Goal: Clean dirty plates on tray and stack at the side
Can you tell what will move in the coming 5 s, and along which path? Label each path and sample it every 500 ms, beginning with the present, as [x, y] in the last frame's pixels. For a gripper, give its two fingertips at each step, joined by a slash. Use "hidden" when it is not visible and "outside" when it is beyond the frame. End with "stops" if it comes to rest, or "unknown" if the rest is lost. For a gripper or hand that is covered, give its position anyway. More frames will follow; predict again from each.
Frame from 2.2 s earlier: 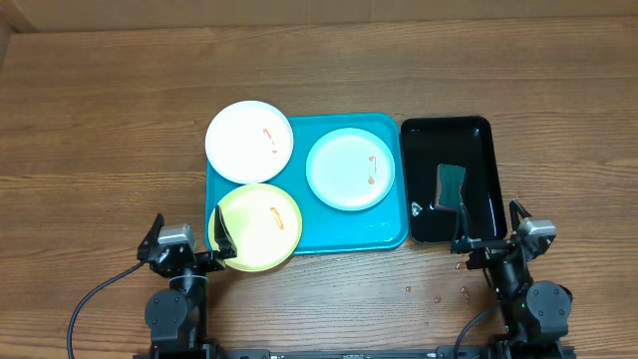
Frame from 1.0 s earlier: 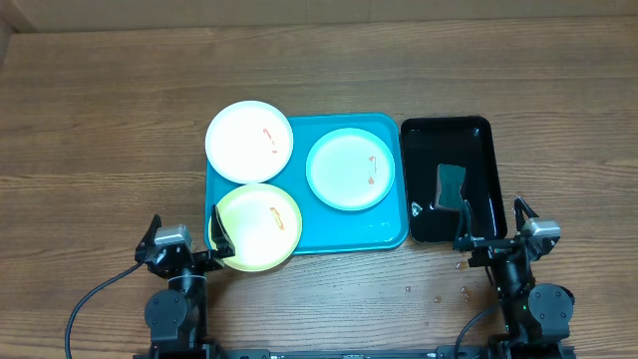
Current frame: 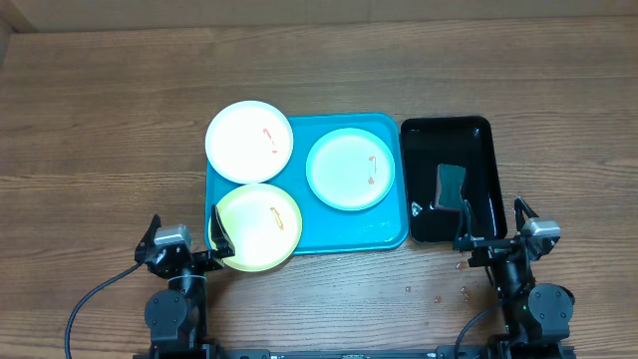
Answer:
robot's left gripper: [159, 217]/[212, 207] [159, 217]/[212, 207] [159, 217]/[212, 207] [160, 217]/[212, 207] [158, 214]/[211, 204] [177, 207]/[229, 207] [170, 177]/[229, 179] [249, 148]/[251, 148] [287, 165]/[322, 165] [294, 166]/[323, 165] [296, 163]/[323, 161]
robot's right gripper: [464, 204]/[515, 200] [464, 204]/[515, 200] [464, 204]/[515, 200] [464, 204]/[515, 200] [464, 204]/[515, 200] [452, 209]/[499, 201] [471, 189]/[524, 186] [458, 156]/[492, 162] [451, 175]/[484, 184] [446, 176]/[470, 183] [435, 181]/[459, 187]

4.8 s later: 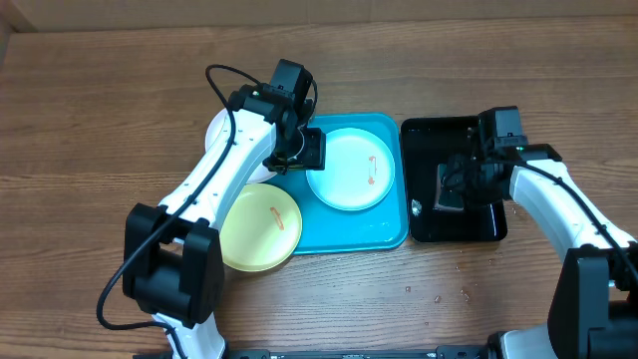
light blue plate: [350, 169] [350, 169] [350, 169] [353, 170] [353, 174] [353, 175] [352, 176] [345, 178] [338, 178] stops
robot's left gripper: [295, 164]/[322, 163] [296, 168]/[322, 166] [301, 170]/[321, 168] [310, 174]/[311, 173] [309, 175]/[310, 175] [309, 176]/[310, 176] [309, 177]/[309, 177] [300, 182]/[301, 182] [290, 182]/[294, 181] stops
robot's right gripper: [443, 180]/[467, 187] [433, 183]/[459, 188] [435, 186]/[461, 192] [435, 185]/[461, 191] [438, 188]/[458, 192] [438, 187]/[459, 192] [448, 193]/[451, 193] [453, 194]/[453, 194] [460, 187]/[460, 187] stops

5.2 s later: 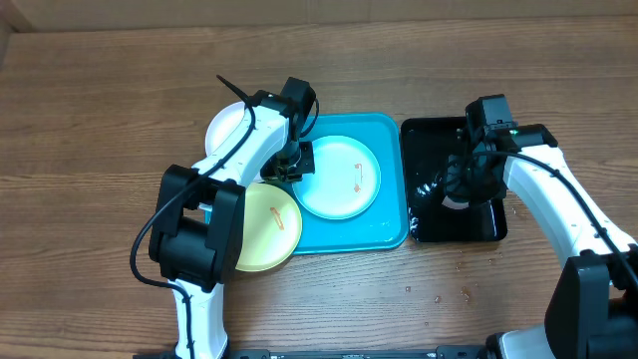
green sponge: [457, 188] [458, 188] [461, 178] [463, 173] [460, 171] [455, 166] [449, 164] [443, 163] [437, 162] [388, 167] [362, 171]
robot's right gripper: [457, 190]/[457, 190] [456, 188]/[456, 188] [461, 169]/[461, 169] [462, 175]/[462, 175] [460, 176]/[460, 176] [449, 170]/[450, 170] [449, 171]/[450, 171] [449, 170]/[449, 170] [443, 169]/[443, 169] [371, 167]/[371, 167] [362, 172]/[362, 172]

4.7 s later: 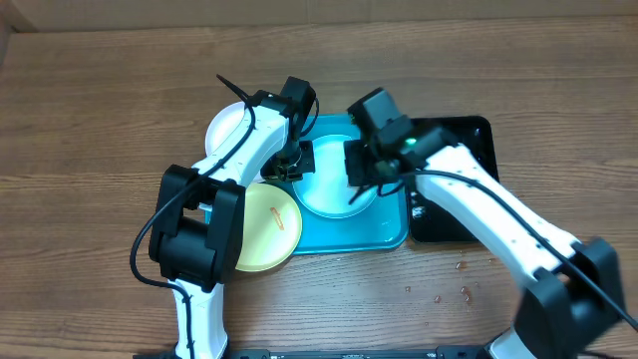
green sponge: [364, 170] [361, 173] [362, 174] [361, 175] [356, 176] [379, 173] [420, 165] [447, 174] [450, 193] stops
robot's right gripper: [360, 170]/[361, 169] [364, 170]/[364, 170] [367, 176]/[367, 176] [365, 174]/[365, 174] [360, 178]/[360, 178] [333, 189]/[333, 189] [394, 157]/[394, 158] [449, 179]/[450, 179] [440, 195]/[458, 197] [432, 184]/[435, 185] [394, 224]/[394, 224]

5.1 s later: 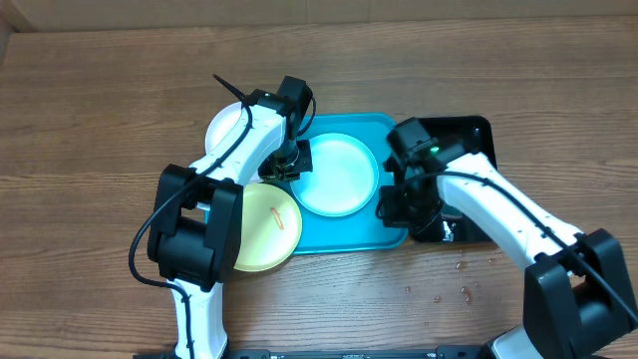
robot's right gripper: [391, 226]/[391, 226] [384, 220]/[384, 220] [394, 231]/[394, 231] [389, 232]/[389, 232] [390, 243]/[390, 243] [390, 247]/[390, 247] [422, 177]/[422, 177] [494, 163]/[494, 163] [525, 155]/[528, 157] [540, 155]/[547, 159] [539, 154]/[550, 161]

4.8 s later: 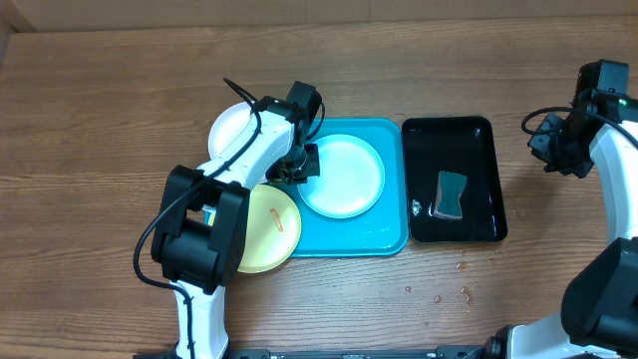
light blue plate: [341, 176] [331, 156] [337, 121] [391, 111] [426, 102] [382, 96] [338, 91] [272, 94] [138, 132] [131, 153] [139, 167]
robot's left gripper: [298, 182]/[298, 182] [290, 154]/[290, 154] [294, 120]/[295, 120] [357, 100]/[357, 100] [406, 85]/[406, 85] [428, 80]/[428, 80] [379, 104]/[379, 104] [210, 104]/[210, 103] [91, 158]/[92, 157] [86, 175]/[86, 175] [100, 190]/[100, 190]
robot's right gripper: [540, 155]/[549, 160] [540, 153]/[552, 160] [552, 139]/[595, 171] stops

